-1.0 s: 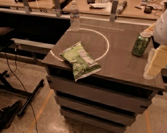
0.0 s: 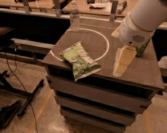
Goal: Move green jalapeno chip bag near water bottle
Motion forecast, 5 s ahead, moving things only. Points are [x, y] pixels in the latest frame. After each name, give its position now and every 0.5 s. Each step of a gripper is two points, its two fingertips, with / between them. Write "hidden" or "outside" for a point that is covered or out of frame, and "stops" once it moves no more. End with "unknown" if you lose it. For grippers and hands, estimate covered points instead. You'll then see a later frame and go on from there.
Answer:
green jalapeno chip bag: [80, 61] [80, 61] [80, 61] [80, 62] [83, 57] [87, 50] [91, 44] [92, 42] [93, 38] [95, 32] [94, 28]
robot gripper with yellow fingers: [117, 75]/[113, 35] [99, 75]/[96, 38] [83, 76]/[82, 45] [82, 76]/[82, 53] [84, 70]/[85, 53] [88, 61]/[89, 49] [92, 52]/[92, 46] [92, 50]/[93, 44] [93, 46]/[94, 40] [93, 39]/[95, 35] [92, 35]/[95, 31]

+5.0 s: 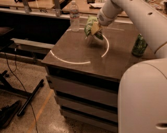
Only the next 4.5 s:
green jalapeno chip bag: [94, 28] [92, 29] [91, 30] [89, 30] [89, 31] [89, 31] stops
robot gripper with yellow fingers: [92, 35]/[95, 31] [90, 35]/[93, 31] [88, 35]/[91, 32] [86, 36]/[90, 32] [86, 36]/[90, 32] [86, 36]/[90, 32] [83, 37]/[95, 31] [79, 37]/[100, 29] [81, 35]/[102, 27] [91, 30]/[111, 22]

